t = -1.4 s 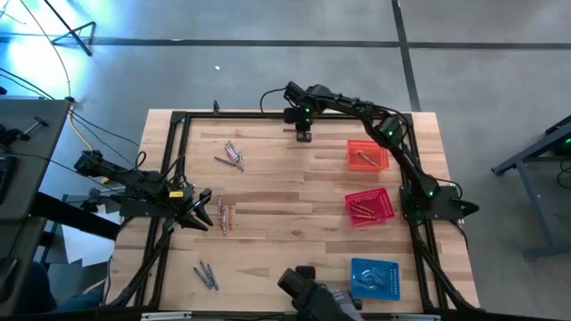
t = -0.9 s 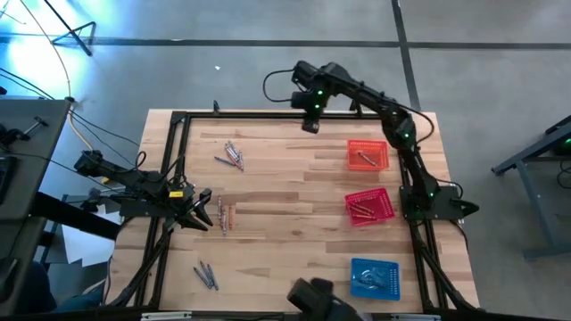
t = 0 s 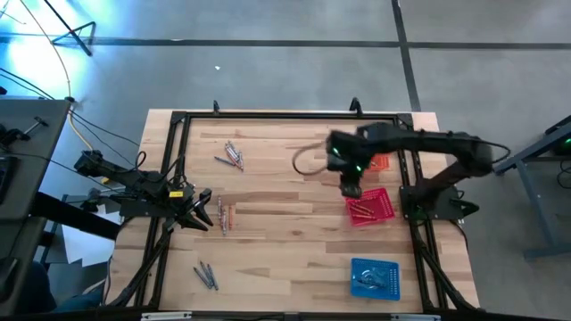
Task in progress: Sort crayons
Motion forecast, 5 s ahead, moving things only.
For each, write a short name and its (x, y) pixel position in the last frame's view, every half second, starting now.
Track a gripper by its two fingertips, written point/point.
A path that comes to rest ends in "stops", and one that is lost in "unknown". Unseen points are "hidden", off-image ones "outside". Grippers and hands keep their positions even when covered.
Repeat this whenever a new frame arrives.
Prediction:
robot's left gripper: (213, 227)/(209, 231) (213, 227)/(209, 231) (213, 227)/(209, 231) (213, 227)/(209, 231) (213, 227)/(209, 231) (213, 227)/(209, 231) (213, 227)/(209, 231) (213, 226)/(209, 230) (219, 201)/(217, 206) (216, 200)/(214, 206) (212, 193)/(210, 200)
robot's right gripper: (341, 186)/(341, 186) (360, 204)/(360, 204) (371, 204)/(371, 204) (371, 209)/(371, 208) (373, 210)/(374, 205) (343, 191)/(342, 186) (339, 203)/(339, 198) (350, 197)/(348, 191) (354, 183)/(354, 177) (355, 158)/(357, 153) (357, 154)/(359, 150)

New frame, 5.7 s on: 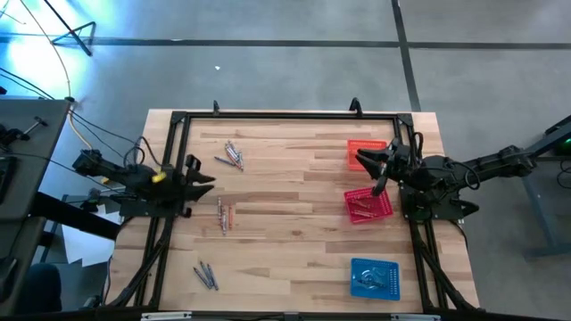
blue crayon: (225, 161) (225, 161) hidden hidden hidden hidden hidden hidden hidden hidden (332, 226)
purple crayon: (241, 160) (241, 160) (241, 160) (241, 160) hidden (241, 160) (241, 160) (246, 160) (254, 159) (262, 158) (269, 158)
purple crayon: (234, 151) (234, 151) (234, 151) (234, 151) hidden hidden hidden hidden hidden hidden (243, 142)
robot's left gripper: (216, 181)/(215, 186) (234, 179)/(236, 184) (223, 185)/(224, 190) (221, 176)/(223, 179) (230, 167)/(231, 171) (229, 161)/(229, 165) (225, 158)/(226, 162) (223, 166)/(223, 169) (223, 166)/(223, 166) (286, 187)/(286, 187) (340, 233)/(340, 233)
robot's right gripper: (356, 155)/(358, 151) (364, 159)/(365, 154) (366, 162)/(367, 158) (366, 164)/(367, 159) (365, 169)/(366, 164) (364, 172)/(365, 167) (364, 172)/(365, 167) (364, 172)/(365, 167) (365, 176)/(365, 172) (371, 170)/(372, 166) (372, 171)/(373, 167)

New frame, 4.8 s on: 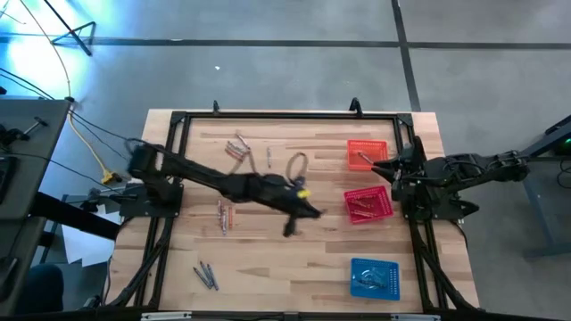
blue crayon: (319, 213) (359, 252) (365, 263) (366, 270) (367, 276) stops
robot's left gripper: (321, 216)/(321, 216) (362, 256)/(362, 256) (375, 269)/(375, 269) (366, 275)/(366, 275) (367, 270)/(367, 277) (336, 267)/(336, 273) (252, 278)/(256, 281) (221, 280)/(229, 282) (215, 276)/(223, 278) (211, 274)/(219, 274) (212, 279)/(220, 280)
robot's right gripper: (372, 169)/(373, 164) (372, 174)/(374, 170) (372, 179)/(373, 175) (372, 182)/(373, 178) (373, 185)/(374, 180) (373, 186)/(374, 181) stops

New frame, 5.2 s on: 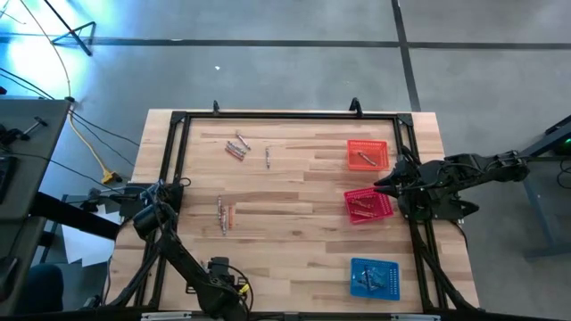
blue crayon: hidden hidden hidden hidden hidden (352, 250) (356, 260) (359, 270) (361, 276) stops
robot's left gripper: (213, 279)/(222, 279) (216, 279)/(222, 280) (223, 279)/(223, 279) (267, 262)/(267, 262) (332, 244)/(332, 244) (365, 264)/(365, 264) (366, 281)/(366, 281) (363, 274)/(364, 278) (364, 282)/(365, 288) (280, 247)/(283, 251) (258, 260)/(261, 263)

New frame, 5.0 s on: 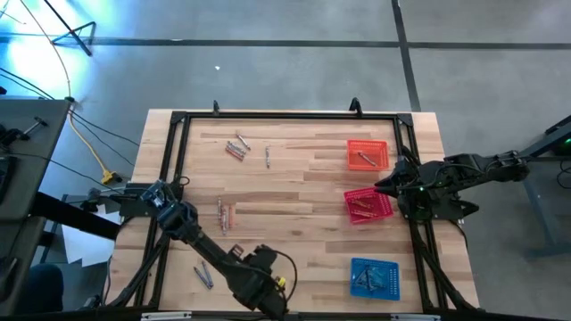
robot's left gripper: (258, 260)/(261, 263) (264, 250)/(268, 252) (243, 241)/(247, 242) (219, 265)/(223, 266) (204, 271)/(208, 272) (199, 267)/(203, 268) (197, 267)/(201, 268) (203, 269)/(207, 271) (208, 271)/(212, 272) stops

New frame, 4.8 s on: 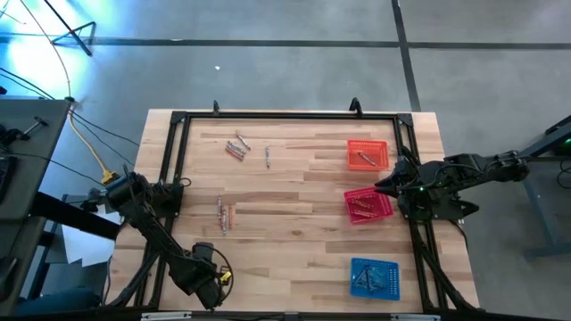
blue crayon: hidden hidden hidden hidden (317, 255) (337, 263) (357, 270) (369, 276) stops
robot's left gripper: (202, 271)/(207, 272) (206, 272)/(210, 273) (210, 273)/(210, 273) (252, 262)/(252, 262) (332, 245)/(332, 245) (370, 263)/(370, 263) (373, 271)/(373, 271) (371, 271)/(372, 277) (355, 257)/(358, 265) (267, 249)/(273, 253) (216, 284)/(223, 284)

